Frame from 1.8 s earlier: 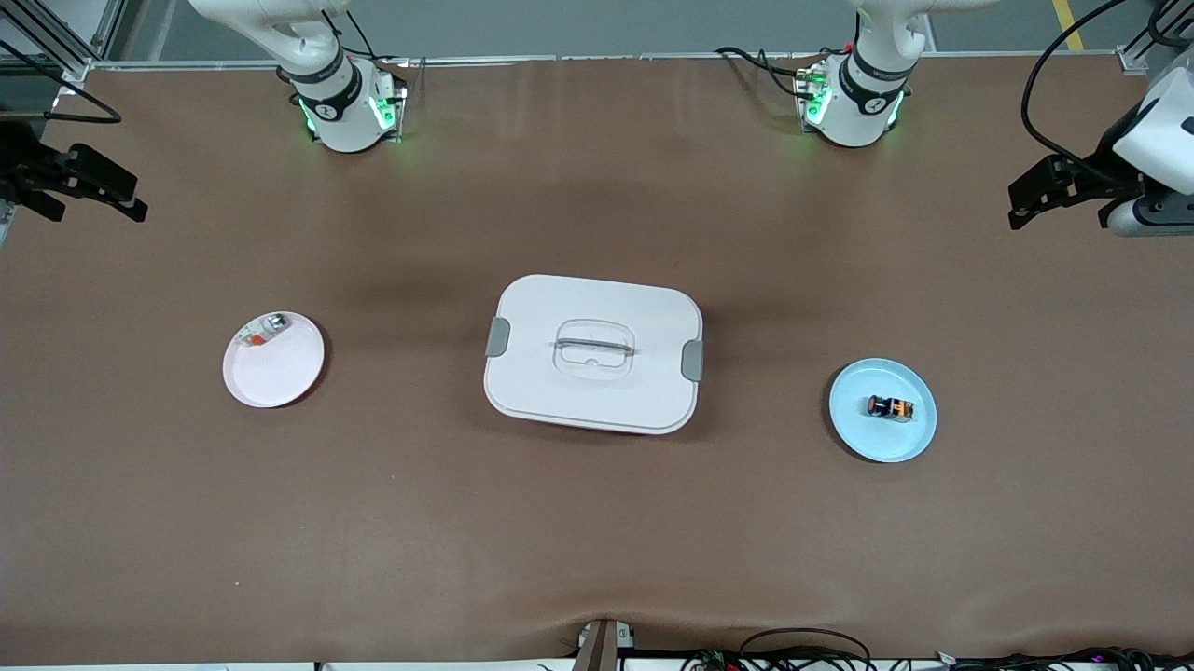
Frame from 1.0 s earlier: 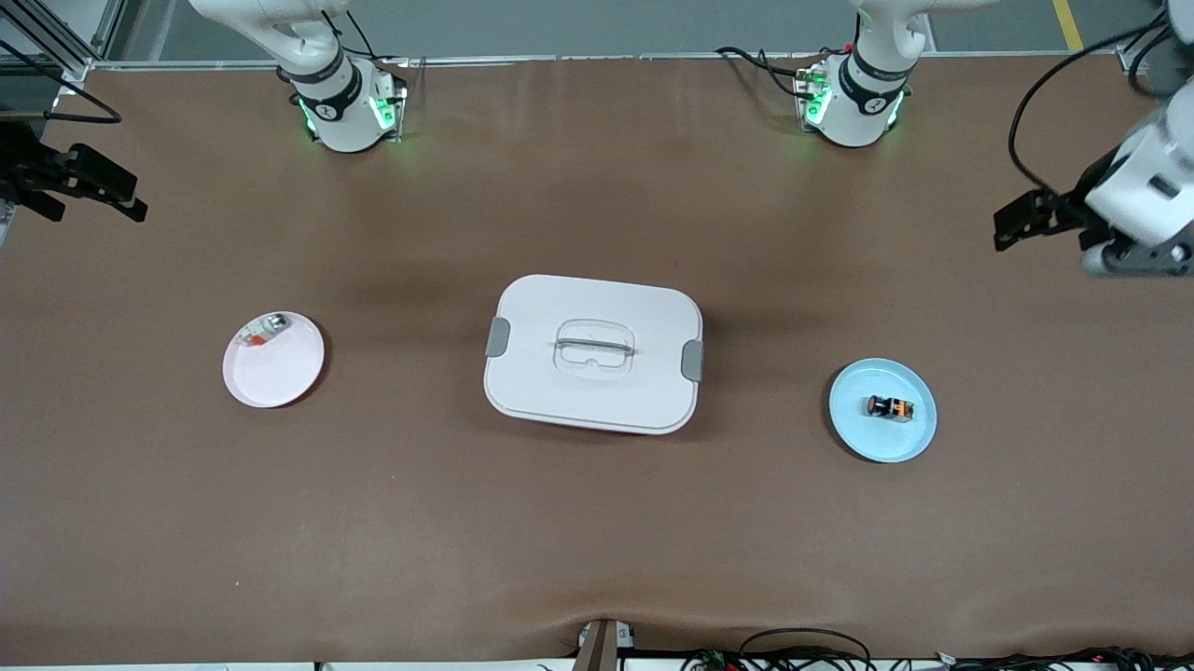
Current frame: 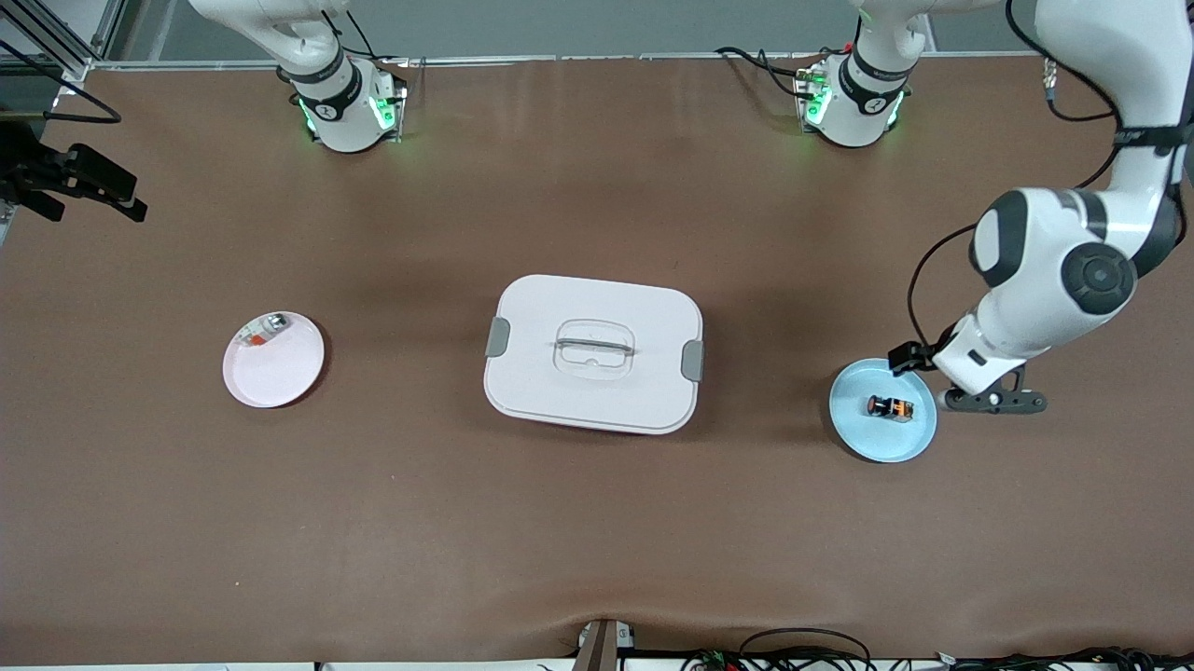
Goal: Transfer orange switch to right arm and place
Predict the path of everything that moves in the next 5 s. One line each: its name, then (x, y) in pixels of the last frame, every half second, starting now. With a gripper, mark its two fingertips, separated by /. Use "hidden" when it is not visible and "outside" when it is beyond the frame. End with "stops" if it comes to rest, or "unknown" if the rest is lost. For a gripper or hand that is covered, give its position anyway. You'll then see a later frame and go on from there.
orange and black switch: (890, 408) (890, 408) (890, 408) (890, 408) (881, 390) (872, 371) (832, 348) (766, 315) (704, 289) (654, 281) (616, 278)
robot's left gripper: (898, 371)/(954, 374) (873, 400)/(925, 406) (867, 406)/(918, 415) (870, 405)/(918, 415) (876, 410)/(914, 418) (874, 386)/(916, 388) (830, 351)/(869, 344) (748, 322)/(782, 303) (675, 292)/(707, 264) (618, 285)/(645, 251) (595, 304)/(615, 264)
robot's right gripper: (64, 214)/(141, 214) (64, 214)/(141, 214) (66, 214)/(143, 214) (67, 214)/(143, 214) (67, 214)/(143, 214) (68, 215)/(144, 215) (74, 218)/(150, 218) (92, 224)/(168, 222) (176, 221)/(250, 214) (384, 210)/(447, 208) (522, 228)/(573, 233)

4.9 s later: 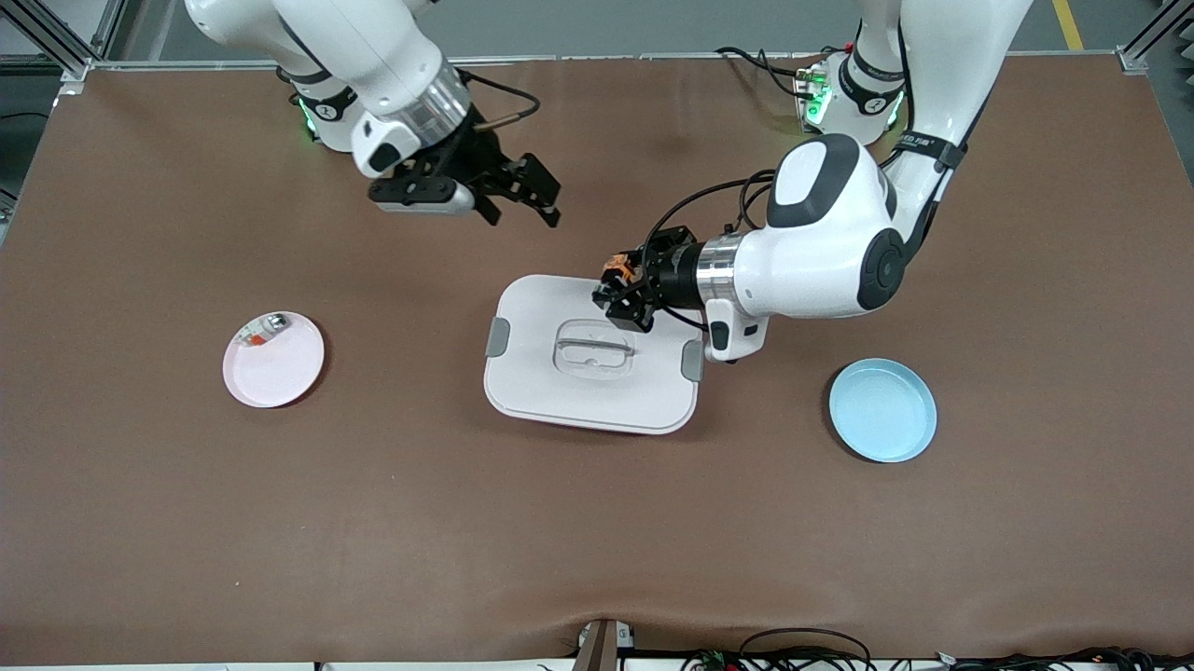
orange and black switch: (618, 276) (610, 282) (604, 287) (604, 287) (603, 285) (592, 280) (582, 275) (539, 276) (413, 287) (288, 299) (222, 315)
robot's left gripper: (598, 299)/(620, 260) (594, 313)/(613, 272) (588, 313)/(607, 272) (587, 314)/(606, 273) (585, 314)/(604, 273) (585, 316)/(605, 273) (594, 334)/(618, 277) (680, 392)/(700, 335) (788, 414)/(823, 367) (920, 427)/(968, 389) (956, 408)/(1016, 378)
robot's right gripper: (500, 220)/(555, 222) (538, 264)/(583, 273) (570, 280)/(617, 289) (576, 291)/(626, 294) (596, 294)/(624, 295) (600, 294)/(622, 296) (596, 294)/(618, 295) (542, 246)/(567, 242) (322, 218)/(348, 200) (192, 280)/(211, 256) (210, 331)/(222, 308)

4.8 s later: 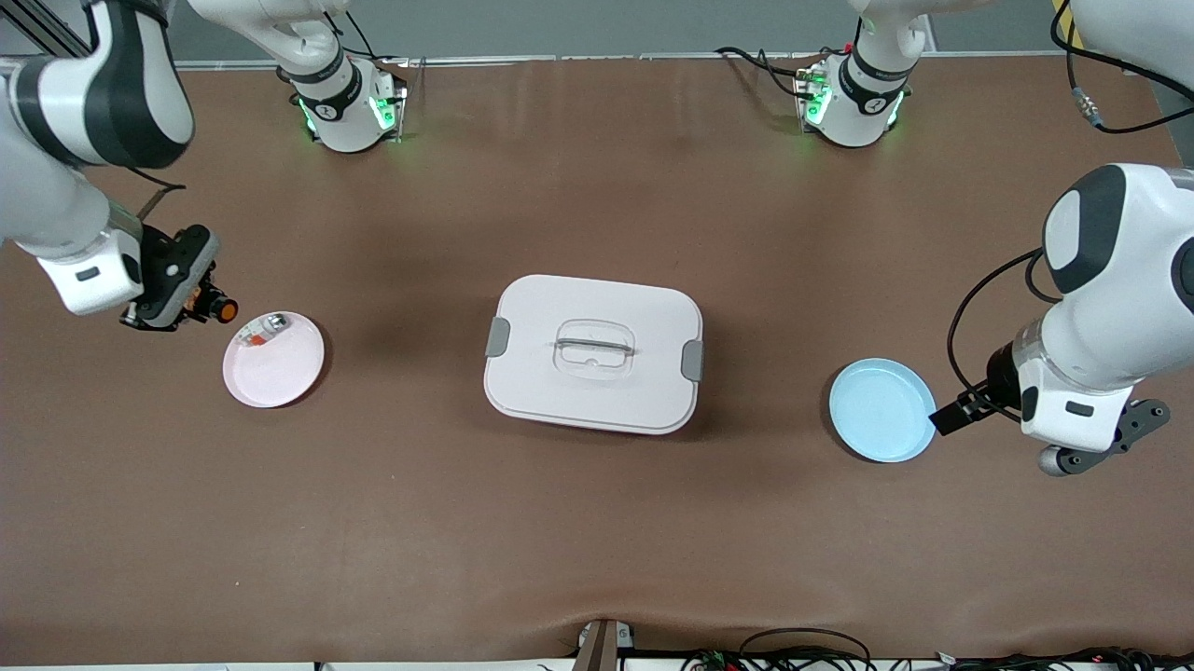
orange and black switch: (216, 306) (230, 328) (244, 350) (258, 368) (266, 369) stops
robot's left gripper: (940, 422)/(996, 390) (1001, 373)/(1069, 346) (1035, 302)/(1119, 289) (1049, 254)/(1131, 243) (1029, 237)/(1110, 228) (1021, 245)/(1101, 237) (1020, 249)/(1099, 240) (1017, 256)/(1096, 248) (1017, 256)/(1095, 248) (1011, 253)/(1091, 250) (1000, 252)/(1081, 251)
robot's right gripper: (200, 318)/(215, 294) (214, 345)/(224, 323) (229, 377)/(238, 357) (246, 382)/(255, 362) (261, 379)/(269, 360) (261, 380)/(270, 356) (249, 391)/(268, 347) (240, 379)/(263, 335) (239, 364)/(281, 332) (233, 342)/(284, 338) (221, 347)/(273, 346)

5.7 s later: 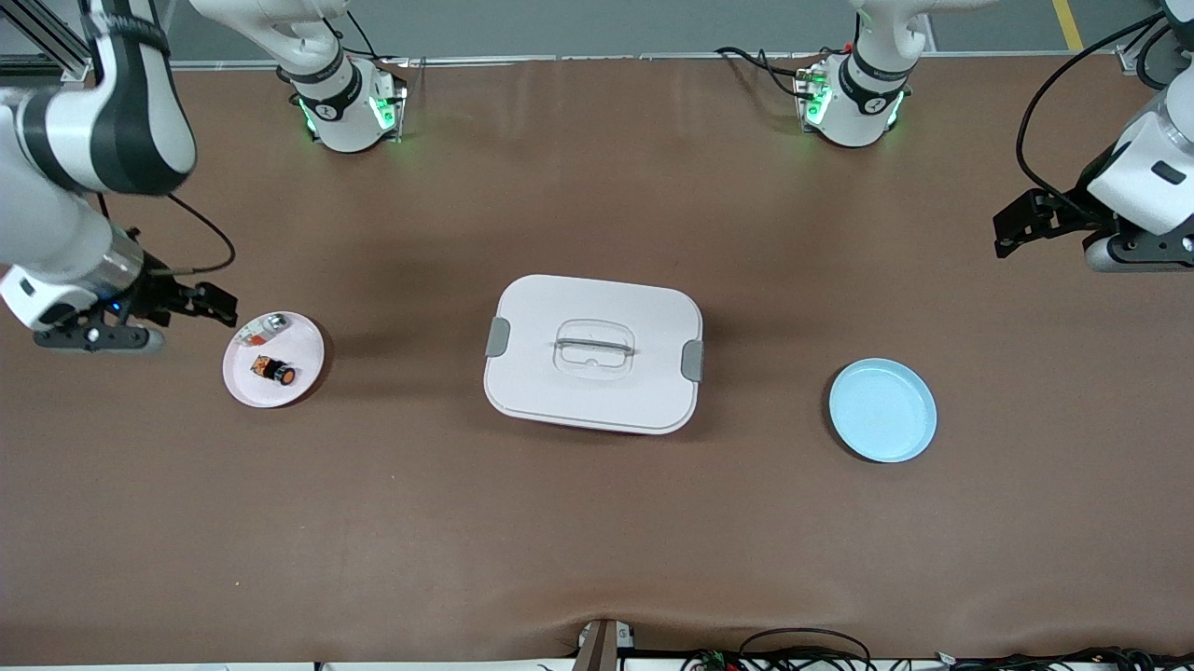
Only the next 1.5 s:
robot's right gripper: (169, 321)/(230, 321) (108, 252)/(178, 254) (67, 228)/(144, 230) (33, 227)/(115, 230)

